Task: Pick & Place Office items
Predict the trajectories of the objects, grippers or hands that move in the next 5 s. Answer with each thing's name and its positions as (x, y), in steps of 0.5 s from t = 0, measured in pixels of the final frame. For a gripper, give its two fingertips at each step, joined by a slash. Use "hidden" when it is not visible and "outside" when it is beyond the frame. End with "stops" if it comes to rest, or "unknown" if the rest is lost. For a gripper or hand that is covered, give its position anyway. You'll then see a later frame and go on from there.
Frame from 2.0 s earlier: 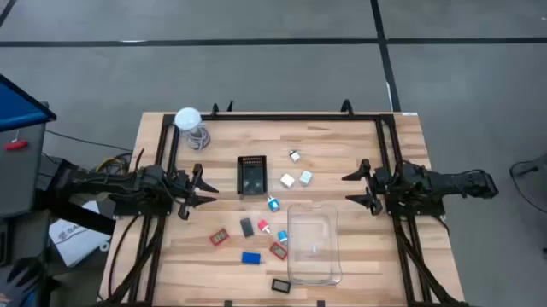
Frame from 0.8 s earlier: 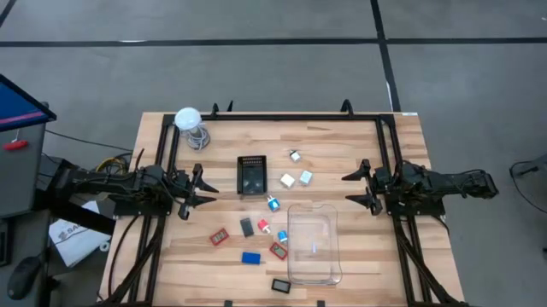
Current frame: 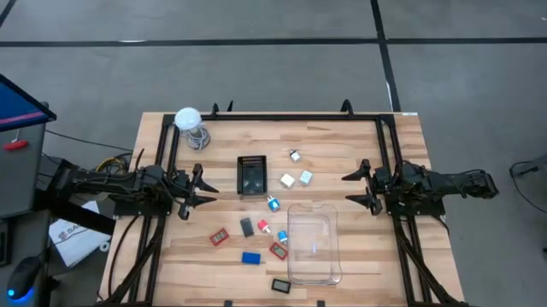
robot's left gripper: (219, 193)/(217, 200) (219, 193)/(217, 200) (219, 188)/(218, 194) (179, 144)/(175, 149) (174, 144)/(170, 149) (174, 109)/(173, 118) (192, 106)/(195, 113) (191, 103)/(196, 112) (200, 108)/(206, 118) (207, 112)/(212, 123) (207, 113)/(212, 124)
robot's right gripper: (344, 196)/(341, 179) (344, 196)/(341, 179) (347, 189)/(343, 174) (372, 157)/(359, 153) (393, 145)/(378, 137) (401, 119)/(389, 110) (343, 138)/(337, 132) (292, 137)/(305, 129) (291, 154)/(303, 145) (290, 155)/(302, 146) (292, 158)/(304, 149)

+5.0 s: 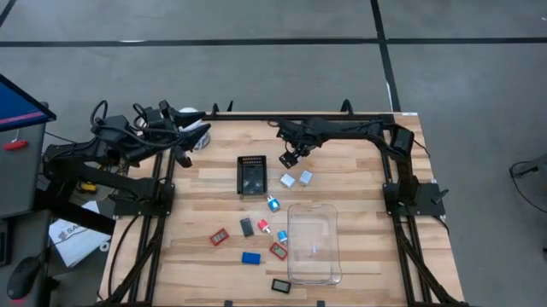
small white and black charger: (295, 156) hidden hidden hidden (324, 246) hidden hidden hidden (313, 241) stops
robot's left gripper: (207, 113)/(212, 124) (207, 113)/(212, 124) (210, 124)/(213, 133) (208, 182)/(209, 189) (205, 221)/(205, 228) (222, 212)/(223, 218) (224, 212)/(225, 218) (225, 209)/(226, 215) (225, 205)/(227, 211) (226, 199)/(228, 205) (227, 193)/(229, 199)
robot's right gripper: (292, 158)/(304, 149) (292, 162)/(301, 155) (291, 160)/(295, 155) (320, 196)/(323, 192) (329, 249)/(332, 244) (318, 248)/(319, 241) (315, 243)/(315, 236) (313, 245)/(316, 229) (303, 209)/(312, 198) (287, 179)/(297, 168) (286, 182)/(294, 170)

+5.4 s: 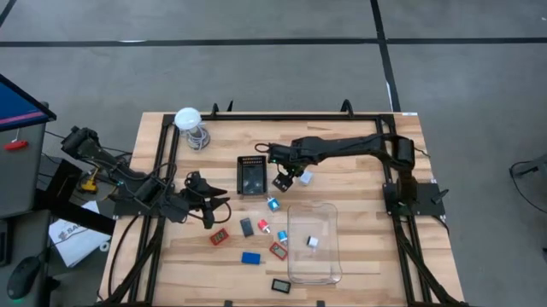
square white charger: hidden (287, 181) (287, 181) hidden hidden hidden hidden (316, 226) hidden hidden hidden
robot's right gripper: (285, 179)/(294, 169) (285, 182)/(293, 171) (283, 178)/(292, 168) (286, 189)/(294, 178) (286, 186)/(294, 176) (286, 179)/(292, 173) (294, 192)/(299, 185) (321, 253)/(325, 245) (320, 267)/(321, 257) (314, 261)/(315, 251) (312, 261)/(317, 242)

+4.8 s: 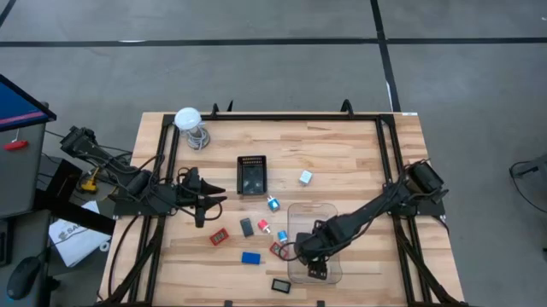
rectangular white charger: (305, 177) (305, 177) (305, 177) (305, 177) (305, 178) (304, 179) (304, 179) (303, 180) (300, 179) (304, 195) (315, 230)
robot's left gripper: (226, 190)/(227, 197) (225, 186)/(227, 193) (224, 176)/(227, 182) (223, 168)/(226, 174) stops
robot's right gripper: (313, 264)/(316, 246) (305, 217)/(315, 204) (303, 149)/(317, 149) (301, 162)/(315, 167) (303, 168)/(316, 176) (301, 171)/(313, 178) (301, 170)/(313, 176) (303, 172)/(309, 175) (296, 178)/(303, 180) (293, 165)/(300, 167) (312, 224)/(319, 223)

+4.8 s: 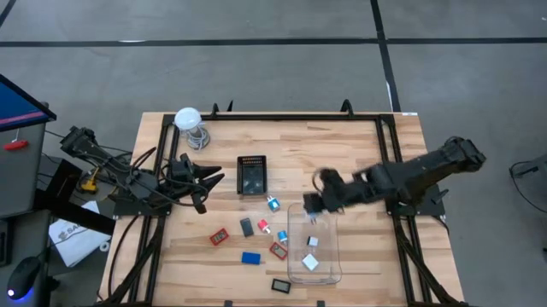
rectangular white charger: (311, 214) (320, 249) hidden hidden hidden (315, 251) stops
robot's left gripper: (222, 167)/(224, 173) (221, 166)/(223, 172) (221, 167)/(223, 173) (221, 167)/(223, 173) (221, 167)/(224, 174) (218, 165)/(220, 172) (214, 162)/(217, 169) (212, 160)/(215, 166) stops
robot's right gripper: (305, 204)/(312, 204) (312, 246)/(319, 245) (308, 245)/(316, 243) (307, 247)/(316, 244) (301, 244)/(313, 238) (288, 202)/(300, 196) (266, 189)/(275, 182) (268, 198)/(281, 185) (268, 204)/(281, 191) (265, 206)/(278, 193) (272, 210)/(282, 198)

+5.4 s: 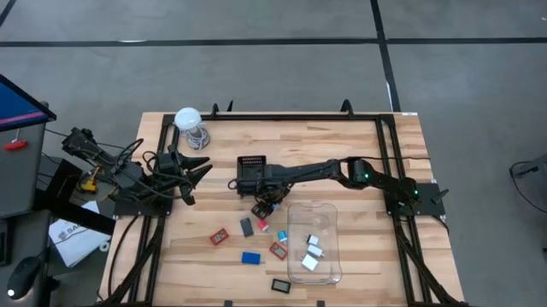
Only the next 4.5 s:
blue and white charger: (273, 204) hidden (276, 197) hidden hidden hidden hidden hidden hidden (315, 232)
robot's left gripper: (210, 158)/(213, 165) (210, 158)/(213, 165) (210, 158)/(213, 165) (210, 158)/(213, 165) (210, 158)/(213, 165) (210, 158)/(213, 164) (210, 157)/(213, 164) (211, 159)/(213, 165) (214, 208)/(214, 215) (228, 221)/(227, 235)
robot's right gripper: (271, 207)/(280, 197) (275, 206)/(280, 201) (275, 184)/(282, 180) (303, 218)/(310, 212) (330, 252)/(335, 245) (309, 229)/(315, 225) (310, 227)/(318, 223) (303, 229)/(313, 224) (296, 217)/(306, 213) (299, 213)/(309, 209)

